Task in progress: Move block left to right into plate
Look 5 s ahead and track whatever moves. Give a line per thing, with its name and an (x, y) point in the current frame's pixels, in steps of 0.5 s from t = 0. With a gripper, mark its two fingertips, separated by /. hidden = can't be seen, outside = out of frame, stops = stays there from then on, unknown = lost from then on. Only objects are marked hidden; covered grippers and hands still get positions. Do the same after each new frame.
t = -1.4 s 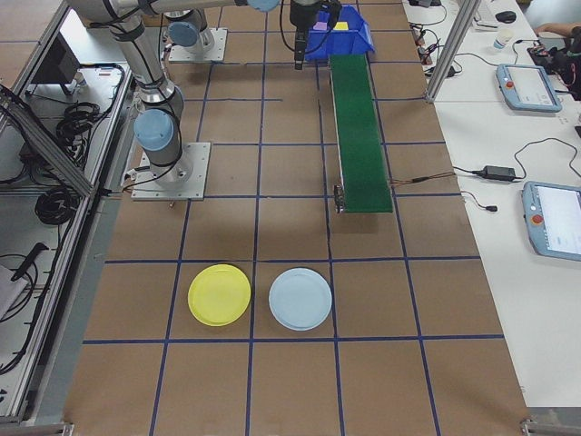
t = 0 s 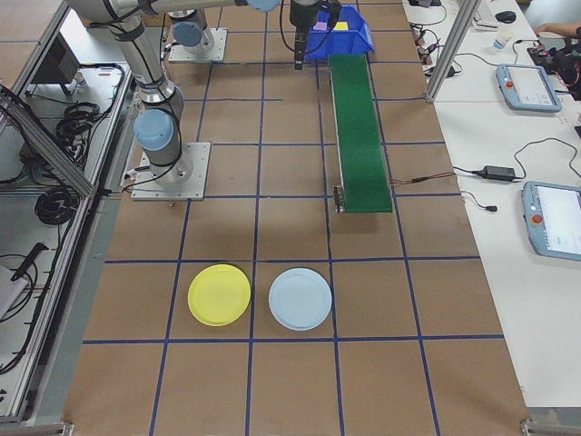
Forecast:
purple block: (320, 27) (320, 27) (320, 27) (320, 27) (320, 27) (320, 27) hidden hidden hidden hidden (349, 35)
right gripper: outside outside (321, 22)/(321, 15) (322, 23)/(322, 17) (323, 26)/(323, 20) (324, 29)/(324, 23) (325, 27)/(325, 21) outside outside outside (350, 35)/(349, 27)

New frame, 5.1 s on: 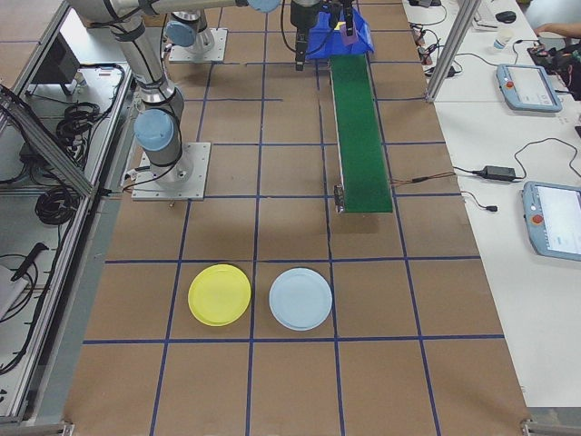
purple block: (349, 35) (347, 48) (346, 61) (346, 68) (347, 73) (348, 78) (349, 83) (349, 89) (350, 95) (351, 100) (352, 104)
left gripper: (300, 70)/(300, 63) (300, 70)/(300, 62) (300, 69)/(300, 62) (300, 69)/(300, 62) (300, 69)/(300, 62) (300, 70)/(300, 63) (300, 71)/(300, 64) (308, 87)/(309, 80) (317, 105)/(318, 97) (328, 122)/(332, 116) (338, 138)/(348, 133)
right gripper: (350, 35)/(349, 27) (349, 34)/(348, 26) (348, 32)/(347, 25) (346, 25)/(345, 18) (344, 21)/(343, 15) (342, 25)/(341, 19) (340, 29)/(340, 22) outside outside outside (347, 24)/(346, 17)

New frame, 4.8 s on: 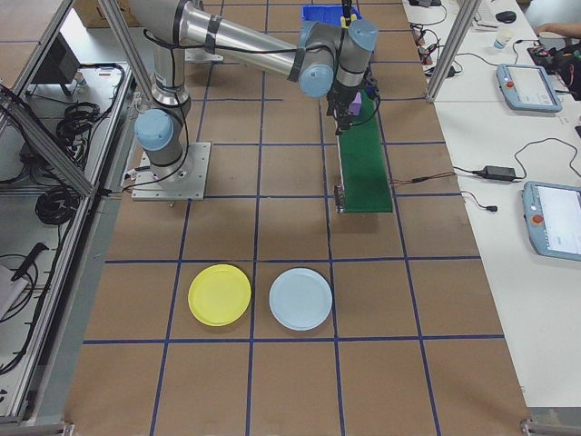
purple block: (352, 104) hidden hidden hidden hidden hidden hidden hidden hidden hidden (363, 171)
yellow block: (349, 23) (350, 37) (351, 50) (352, 62) (352, 67) (353, 72) (354, 78) (355, 83) (356, 89) (357, 94) (358, 100)
left gripper: (339, 134)/(345, 128) (338, 145)/(353, 141) (337, 155)/(360, 154) (337, 163)/(366, 165) (339, 166)/(367, 167) (340, 168)/(368, 168) (343, 170)/(371, 168) (346, 172)/(371, 167) (349, 175)/(369, 166) (352, 178)/(367, 164) (355, 181)/(366, 164)

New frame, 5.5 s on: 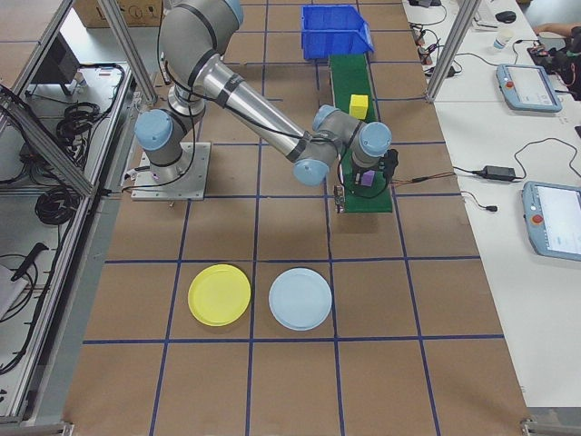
purple block: (365, 175) (362, 180) (351, 197) (325, 241) (300, 285) (295, 293) stops
yellow block: (359, 106) (360, 113) (361, 120) (361, 126) (362, 133) (363, 140) (364, 147) (365, 154) (367, 162) (368, 170) (369, 177)
left gripper: (359, 183)/(366, 167) (353, 187)/(363, 172) (341, 206)/(352, 191) (316, 255)/(324, 235) (291, 303)/(296, 280) (306, 292)/(309, 271) (326, 272)/(328, 254) (343, 248)/(344, 230) (352, 215)/(356, 196) (360, 196)/(364, 176) (367, 195)/(369, 176)

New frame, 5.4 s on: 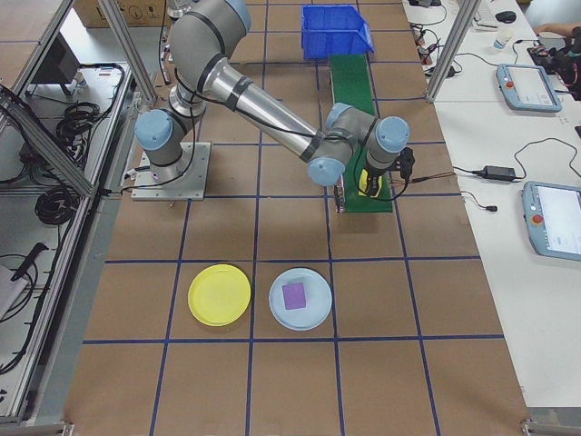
yellow block: (370, 183) (371, 182) (372, 182) (352, 199) (327, 220) (283, 254) (244, 279) (230, 291) (227, 299) stops
left gripper: (371, 193)/(373, 175) (372, 192)/(374, 174) (373, 191)/(374, 174) (353, 208)/(354, 191) (328, 230)/(328, 213) (283, 265)/(283, 248) (241, 291)/(242, 273) (224, 301)/(226, 282) (220, 303)/(222, 284) (255, 262)/(259, 247) (305, 204)/(312, 193)

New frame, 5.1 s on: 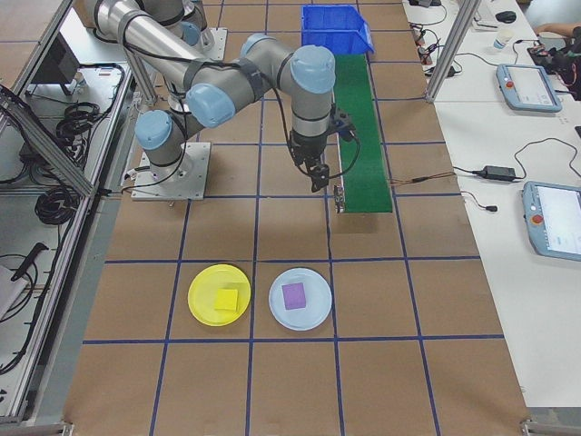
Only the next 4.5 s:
left gripper: (316, 191)/(323, 182) (311, 142)/(316, 134) (305, 94)/(309, 85) (302, 79)/(305, 71) (299, 72)/(301, 65) (296, 67)/(297, 60) (295, 64)/(296, 57) (294, 62)/(294, 54) stops

